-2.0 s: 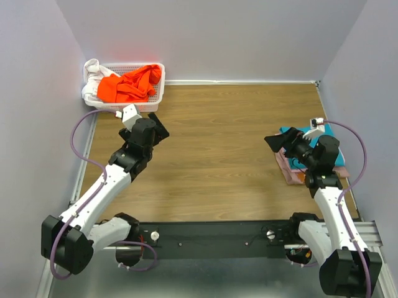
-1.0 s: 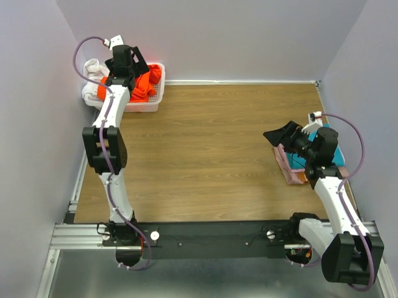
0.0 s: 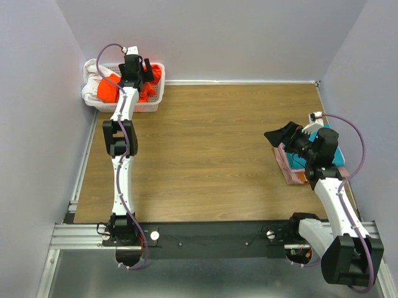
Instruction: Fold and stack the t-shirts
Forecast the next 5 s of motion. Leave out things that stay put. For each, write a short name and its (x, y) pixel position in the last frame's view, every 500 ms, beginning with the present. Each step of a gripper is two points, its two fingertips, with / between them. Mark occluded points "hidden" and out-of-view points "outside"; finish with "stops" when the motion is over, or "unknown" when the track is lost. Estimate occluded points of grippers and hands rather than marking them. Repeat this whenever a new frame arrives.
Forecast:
orange t-shirt: (129, 86) (129, 86) (129, 85) (133, 79) (139, 70) (172, 89) (199, 145) (198, 161) (198, 161) (200, 154) (206, 143)
robot's left gripper: (131, 79)/(147, 75) (134, 82)/(144, 81) (140, 89)/(140, 89) (135, 58)/(135, 58) (131, 27)/(131, 27) (150, 23)/(150, 23) (181, 72)/(201, 74) (161, 123)/(180, 119) (158, 167)/(176, 161) (160, 171)/(177, 165) (175, 178)/(192, 175)
robot's right gripper: (266, 133)/(279, 137) (268, 132)/(282, 136) (269, 131)/(284, 134) (270, 131)/(284, 134) (269, 131)/(283, 134) (270, 131)/(283, 133) (270, 132)/(284, 136) (245, 149)/(259, 151) (213, 180)/(229, 177) (221, 162)/(223, 163) (223, 143)/(237, 145)

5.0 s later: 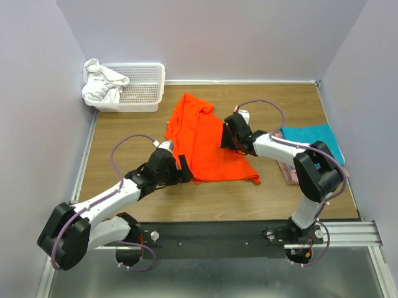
orange t-shirt: (206, 143) (206, 143) (206, 143) (204, 142) (202, 148) (200, 151) (200, 151) (199, 151) (199, 136) (203, 100) (200, 106)
robot's left gripper: (175, 178)/(192, 175) (182, 177)/(190, 177) (183, 175)/(183, 175) (177, 159)/(177, 159) (164, 150)/(164, 150) (164, 153)/(164, 153) (163, 155)/(163, 155) (162, 156)/(162, 156) (155, 106)/(155, 106) (136, 55)/(136, 55) (81, 39)/(81, 39)
robot's right gripper: (223, 143)/(237, 144) (238, 144)/(257, 149) (247, 156)/(267, 161) (251, 175)/(270, 183) (249, 181)/(267, 189) (237, 194)/(252, 198) (236, 197)/(244, 199) (240, 193)/(240, 193) (252, 117)/(252, 117) (278, 65)/(278, 65) (330, 38)/(330, 38)

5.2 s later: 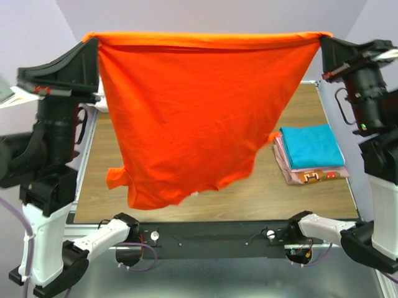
orange t-shirt: (199, 110) (215, 106) (217, 98) (221, 111) (221, 128) (221, 136) (221, 140) (221, 142) (221, 144) (219, 148) (204, 159)
robot's left gripper: (92, 34)/(92, 34) (147, 18)/(147, 18) (142, 19)/(142, 19) (173, 142)/(173, 142) (173, 171)/(173, 171) (170, 184)/(170, 184) (161, 188)/(176, 178) (169, 154)/(188, 147) (182, 138)/(200, 135) (179, 159)/(197, 157) (191, 191)/(209, 188)
robot's right gripper: (322, 35)/(322, 35) (288, 37)/(288, 37) (302, 32)/(302, 32) (284, 137)/(284, 137) (273, 173)/(273, 173) (274, 178)/(276, 181) (278, 171)/(291, 187) (256, 160)/(273, 170) (249, 126)/(266, 133) (238, 124)/(255, 127) (204, 123)/(220, 122)

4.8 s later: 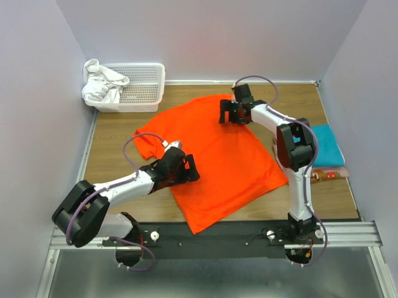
orange t-shirt: (213, 156) (188, 165) (185, 173) (183, 173) (187, 168) (204, 157) (210, 148) stops
robot's left gripper: (181, 180)/(199, 177) (197, 213)/(216, 213) (182, 166)/(202, 161) (147, 143)/(164, 134) (150, 142)/(167, 135) (158, 138)/(175, 132) (161, 129)/(178, 124) (166, 123)/(184, 118) (175, 189)/(194, 185) (173, 207)/(190, 201) (180, 202)/(186, 199)
robot's right gripper: (219, 123)/(236, 123) (172, 129)/(187, 124) (183, 123)/(201, 119) (216, 154)/(235, 155) (229, 142)/(247, 145) (240, 117)/(257, 120) (242, 109)/(258, 111) (242, 109)/(260, 112) (251, 136)/(268, 143) (254, 140)/(272, 148) (254, 141)/(272, 149)

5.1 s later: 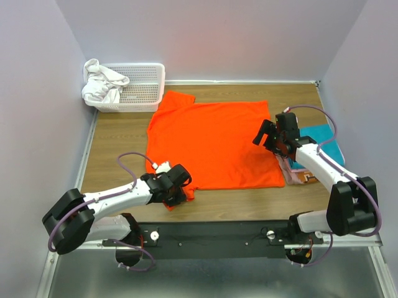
orange t-shirt: (210, 147) (210, 147) (210, 147) (210, 147) (210, 147) (210, 147) (210, 147) (210, 147) (210, 145) (210, 142) (210, 138)
robot's left gripper: (180, 202)/(185, 200) (180, 200)/(180, 200) (175, 201)/(183, 198) (180, 199)/(180, 199) (174, 193)/(174, 193) (167, 199)/(167, 199) (170, 196)/(170, 196) (171, 195)/(171, 195) (171, 188)/(171, 188) (168, 173)/(168, 173) (169, 154)/(169, 154)
robot's right gripper: (254, 141)/(272, 149) (257, 151)/(274, 159) (255, 158)/(272, 167) (255, 161)/(272, 170) (256, 167)/(273, 177) (261, 179)/(276, 191) (269, 185)/(273, 189) (273, 188)/(273, 188) (273, 185)/(273, 185) (272, 172)/(272, 172) (272, 156)/(272, 156)

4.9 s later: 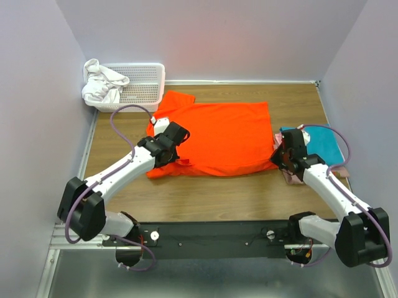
orange t-shirt: (210, 138) (210, 137) (210, 135) (210, 134) (210, 134) (210, 134) (210, 134) (205, 138) (204, 151) (205, 156) (205, 156)
robot's left gripper: (168, 157)/(168, 157) (169, 146)/(169, 146) (169, 138)/(169, 138) (169, 136)/(169, 136) (164, 128)/(178, 127) (160, 142)/(178, 139) (156, 154)/(171, 149) (147, 161)/(162, 153) (143, 179)/(159, 167) (143, 162)/(160, 149) (166, 133)/(185, 127)
robot's right gripper: (272, 158)/(272, 158) (271, 152)/(271, 152) (269, 148)/(269, 148) (269, 148)/(269, 148) (266, 144)/(270, 146) (252, 140)/(269, 149) (248, 149)/(265, 157) (247, 149)/(264, 156) (252, 164)/(268, 173) (254, 158)/(271, 165) (238, 146)/(256, 150)

